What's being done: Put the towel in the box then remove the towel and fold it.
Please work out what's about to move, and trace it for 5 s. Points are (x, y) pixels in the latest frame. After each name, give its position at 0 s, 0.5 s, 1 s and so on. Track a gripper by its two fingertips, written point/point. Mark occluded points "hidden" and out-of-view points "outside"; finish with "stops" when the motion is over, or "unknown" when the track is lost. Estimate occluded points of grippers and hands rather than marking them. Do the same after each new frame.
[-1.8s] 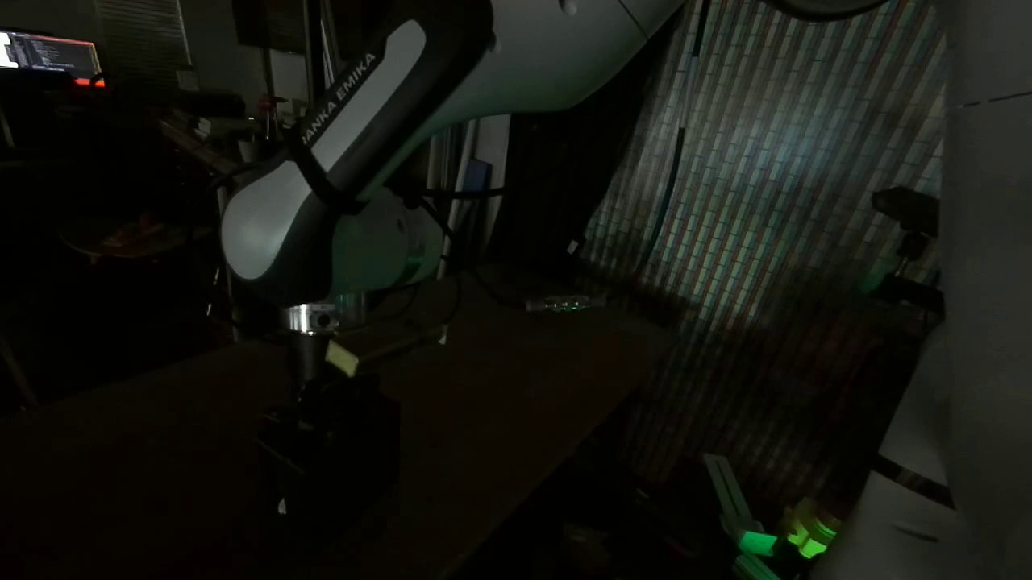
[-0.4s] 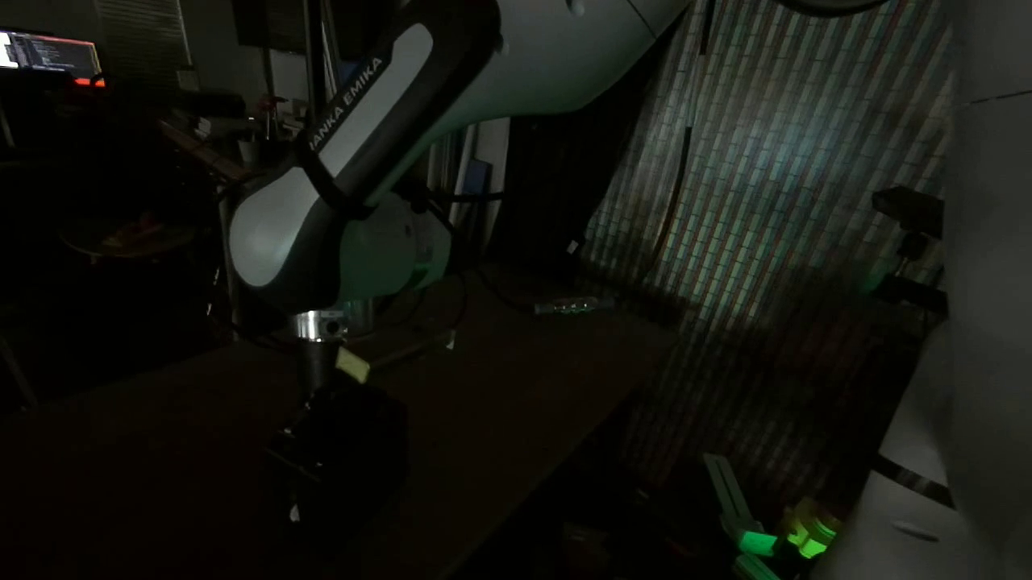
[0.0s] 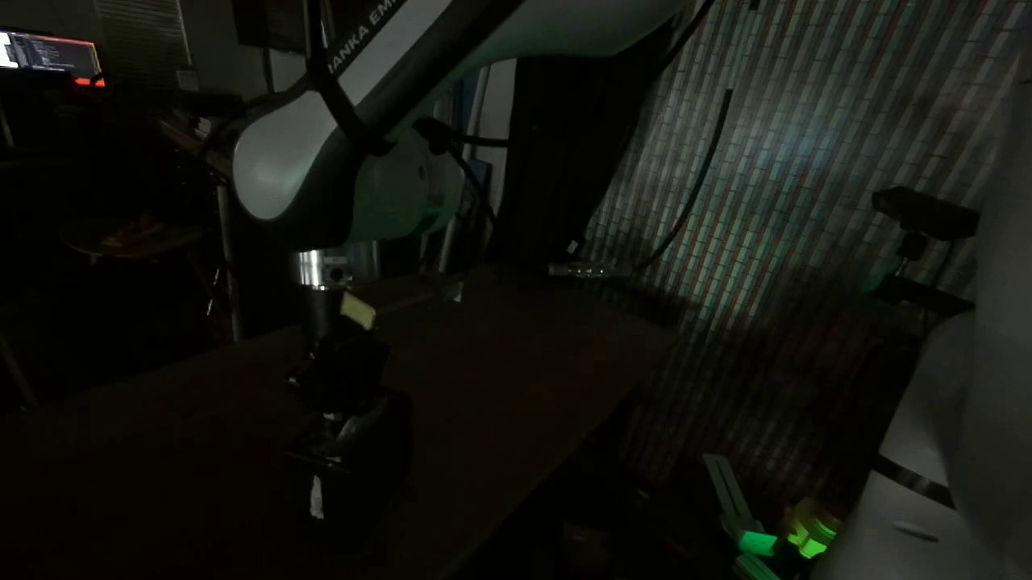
white towel: (342, 458) (353, 426) (368, 382) (378, 365) (371, 377) (339, 387) (327, 398) (316, 402) (318, 406) stops
black perforated box: (348, 464) (352, 446) (363, 412) (372, 399) (364, 412) (330, 428) (320, 436) (309, 440) (313, 442) (317, 447) (320, 449)
gripper: (351, 431)/(345, 435) (358, 390)/(352, 393) (375, 342)/(369, 345) (381, 320)/(375, 324) (374, 332)/(369, 337) (345, 344)/(339, 348) (336, 358)/(329, 362) (317, 360)/(310, 363) (318, 370)/(311, 374) (321, 393)/(314, 397) (319, 371)/(312, 374)

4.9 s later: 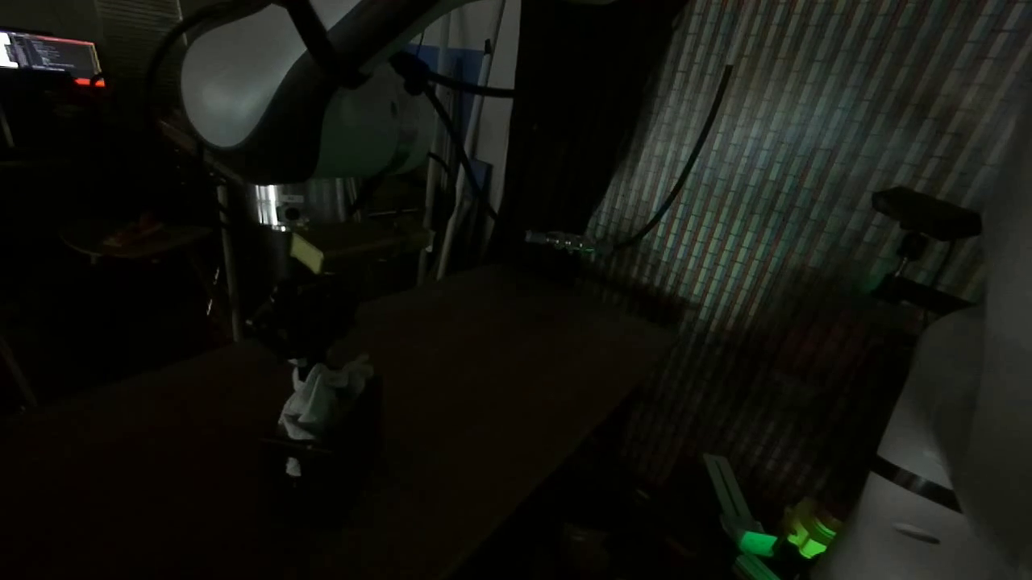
white towel: (324, 411) (326, 379) (324, 371) (322, 383) (319, 397) (317, 388) (310, 361) (316, 331) (349, 289) (356, 265) (302, 279)
black perforated box: (321, 451) (315, 434) (312, 428) (313, 436) (315, 446) (309, 445) (302, 451) stops
gripper: (319, 375)/(312, 378) (324, 339)/(317, 342) (322, 329)/(315, 333) (324, 362)/(317, 365) (314, 379)/(307, 383) (315, 343)/(308, 347) (310, 289)/(304, 292) (311, 270)/(304, 273) (359, 201)/(353, 204) (381, 167)/(375, 171) (341, 161)/(335, 164)

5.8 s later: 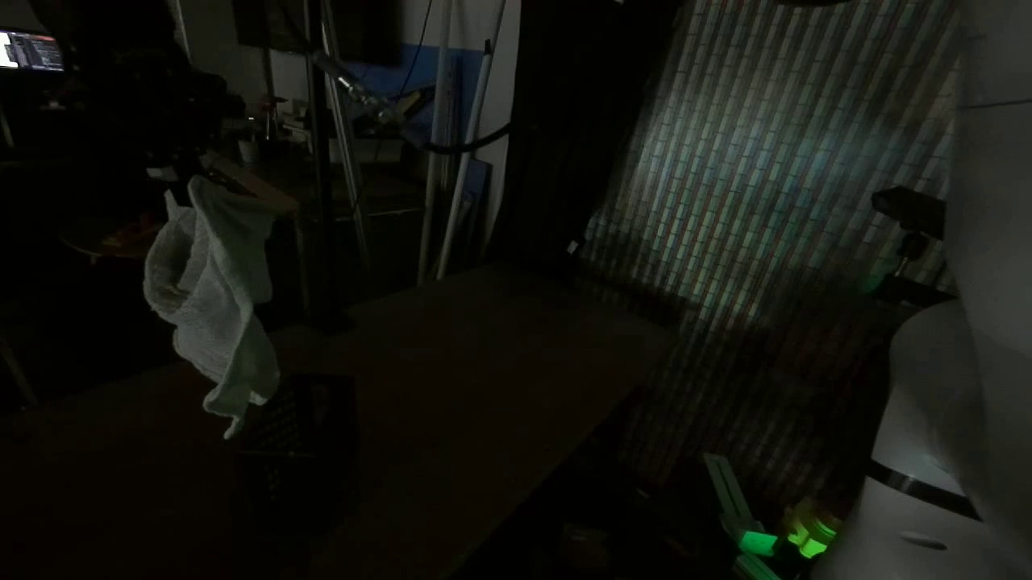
white towel: (214, 300) (138, 352) (111, 401) (146, 486) (141, 513) stops
gripper: (209, 196)/(201, 199) (118, 245)/(107, 250) (94, 298)/(83, 304) (138, 338)/(119, 349) (165, 316)/(95, 353) (198, 294)/(114, 332) (237, 319)/(163, 352) (280, 347)/(208, 380) (284, 370)/(195, 411) (297, 393)/(206, 437) (329, 398)/(247, 437)

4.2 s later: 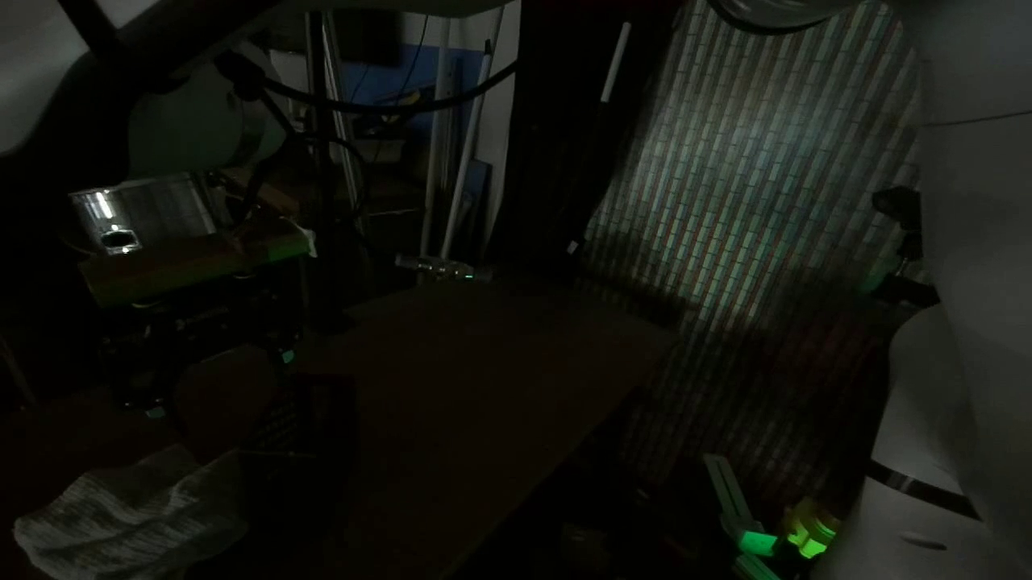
black perforated box: (298, 454) (298, 454) (298, 454) (298, 454) (298, 454) (298, 454) (308, 448) (327, 437) (376, 415) (403, 392) (400, 368)
gripper: (284, 383)/(191, 427) (310, 395)/(223, 436) (335, 400)/(255, 438) (316, 392)/(234, 431) (312, 398)/(230, 439) (311, 416)/(232, 461) (309, 438)/(251, 474) (304, 455)/(287, 465) (352, 427)/(339, 436) (388, 396)/(376, 401) (381, 363)/(367, 368)

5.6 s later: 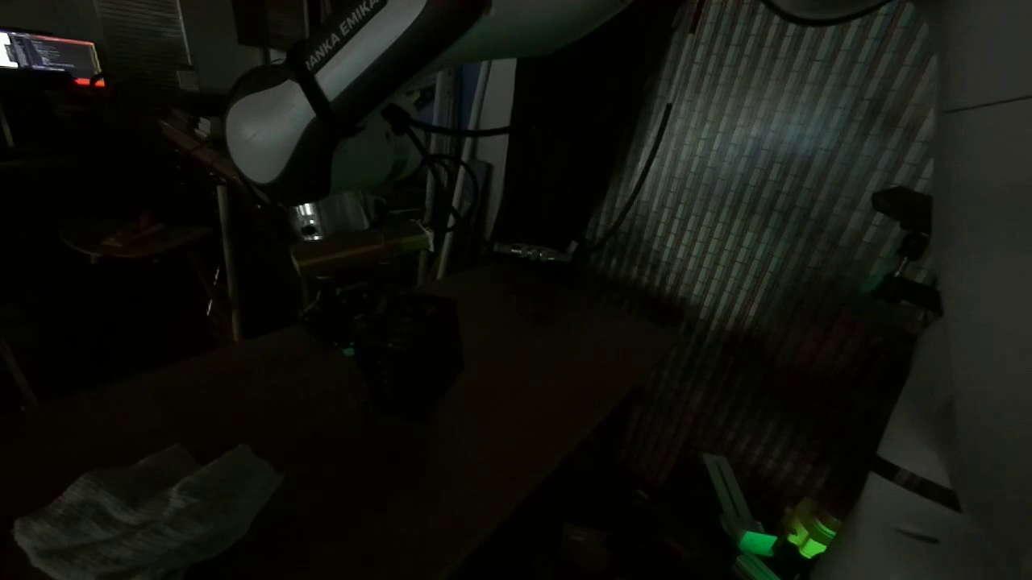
gripper: (379, 361)/(365, 366) (370, 352)/(356, 357) (387, 341)/(374, 343) (380, 345)/(366, 346) (375, 362)/(362, 363) (386, 356)/(344, 358) (390, 329)/(329, 337) (332, 287)/(258, 307) (259, 317)/(171, 346) (206, 385)/(116, 430) (181, 431)/(116, 488)

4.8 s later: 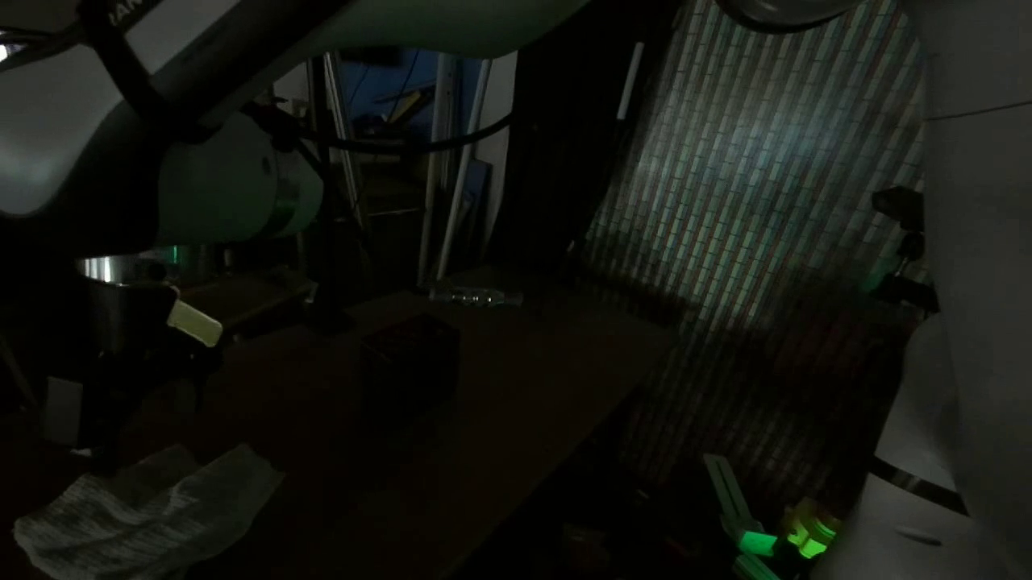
white towel: (148, 512) (148, 512) (148, 512) (148, 512) (148, 512) (148, 512) (148, 513) (145, 517) (138, 523) (136, 521) (184, 462)
gripper: (187, 413)/(109, 466) (180, 451)/(143, 507) (215, 462)/(217, 501) (229, 447)/(241, 474) (236, 440)/(247, 462) (224, 438)/(234, 459) (206, 458)/(214, 479) (195, 474)/(202, 493) (190, 491)/(192, 498) (177, 496)/(177, 498) (225, 405)/(225, 406)

